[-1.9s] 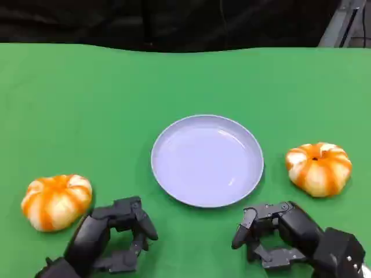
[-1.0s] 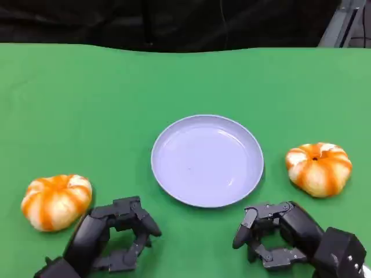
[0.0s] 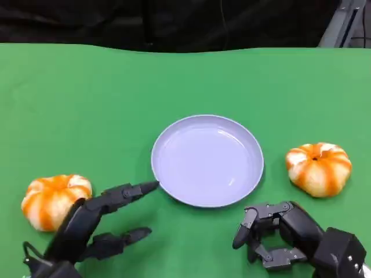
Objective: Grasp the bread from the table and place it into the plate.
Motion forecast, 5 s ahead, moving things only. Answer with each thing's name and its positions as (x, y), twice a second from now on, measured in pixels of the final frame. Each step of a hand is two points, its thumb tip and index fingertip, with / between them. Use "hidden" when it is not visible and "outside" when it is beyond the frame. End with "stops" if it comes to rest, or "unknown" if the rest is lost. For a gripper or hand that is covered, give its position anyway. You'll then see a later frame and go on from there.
left robot hand: (151, 231)/(158, 184) (137, 228)/(143, 174) (120, 225)/(121, 167) (100, 222)/(97, 164) (83, 222)/(76, 165) (77, 222)/(66, 167) (78, 224)/(67, 168) (83, 228)/(75, 170) (82, 228)/(76, 172) (78, 224)/(77, 173) (75, 221)/(78, 176)

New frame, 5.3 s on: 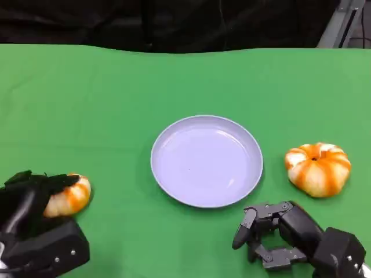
orange-striped bread bun: (56, 198) (55, 195) (62, 184) (73, 173) (84, 163) (101, 157) (114, 143) (127, 129) (146, 124) (166, 128) (184, 135)
left robot hand: (73, 220)/(79, 178) (74, 216)/(77, 182) (82, 208)/(86, 177) (91, 199)/(97, 172) (100, 191)/(108, 166) (117, 186)/(126, 162) (129, 174)/(137, 152) (140, 161)/(150, 141) (157, 156)/(168, 135) (175, 159)/(186, 137) (190, 164)/(203, 141)

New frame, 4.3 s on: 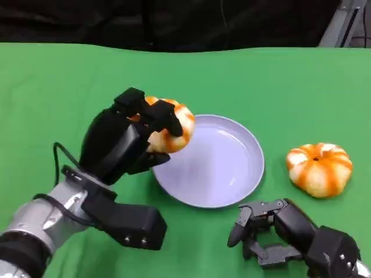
orange-striped bread bun: (159, 126) (177, 132) (195, 139) (202, 144) (203, 147) (204, 151) (206, 153) (208, 155) (205, 168) stops
left robot hand: (169, 157)/(180, 135) (184, 162)/(197, 139) (199, 168)/(214, 144) (205, 170)/(222, 148) (205, 172)/(226, 152) (206, 173)/(229, 154) (207, 173)/(233, 152) (209, 173)/(237, 149) (217, 170)/(239, 140) (225, 166)/(237, 128) (223, 158)/(235, 120)
right robot hand: (246, 240)/(229, 246) (245, 242)/(228, 247) (244, 243)/(228, 249) (243, 244)/(226, 251) (242, 246)/(225, 252) stops

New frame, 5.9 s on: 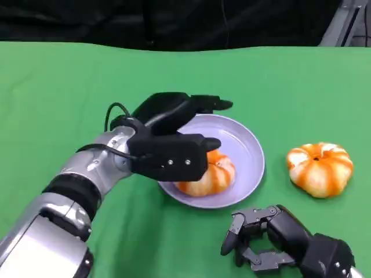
left robot hand: (220, 143)/(232, 104) (201, 134)/(213, 92) (177, 125)/(193, 80) (165, 126)/(185, 80) (127, 147)/(144, 100) (120, 155)/(136, 107) (115, 166)/(132, 118) (107, 185)/(125, 137) (101, 206)/(119, 162) (141, 241)/(157, 196) (150, 247)/(165, 203)

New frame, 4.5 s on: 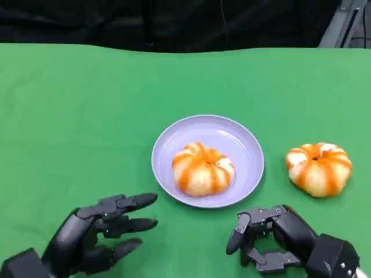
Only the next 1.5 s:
left robot hand: (141, 241)/(157, 196) (150, 247)/(165, 203) (145, 243)/(161, 223) (140, 239)/(157, 243)

